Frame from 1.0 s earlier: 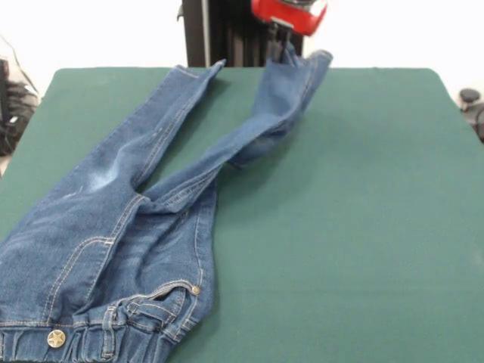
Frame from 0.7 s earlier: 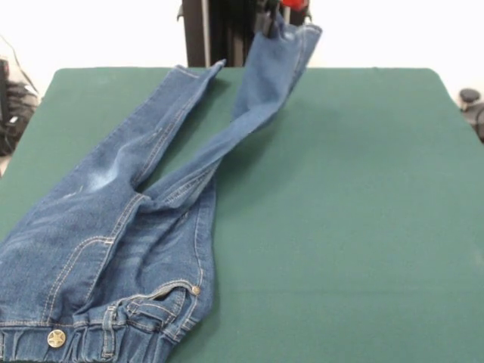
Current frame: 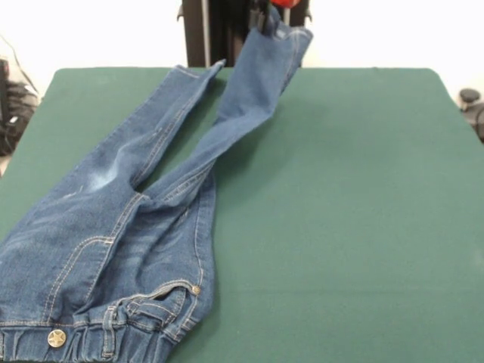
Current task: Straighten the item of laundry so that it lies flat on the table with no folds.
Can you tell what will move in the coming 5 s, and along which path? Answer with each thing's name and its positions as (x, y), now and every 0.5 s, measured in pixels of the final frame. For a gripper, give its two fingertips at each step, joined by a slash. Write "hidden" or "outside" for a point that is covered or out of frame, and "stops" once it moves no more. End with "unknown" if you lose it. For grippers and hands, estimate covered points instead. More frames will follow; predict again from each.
blue jeans: (135, 208) (135, 211) (134, 214) (134, 215) (137, 213) (143, 210) (145, 207) (147, 205) (146, 204) (144, 203) (143, 201)
robot gripper: (255, 34)/(262, 33) (250, 64)/(258, 61) (248, 93)/(256, 92) (247, 97)/(255, 95) (284, 83)/(291, 80) (313, 70)/(319, 66) (321, 56)/(326, 51) (319, 46)/(325, 41) (312, 40)/(317, 35) (296, 39)/(302, 32) (284, 34)/(288, 26)

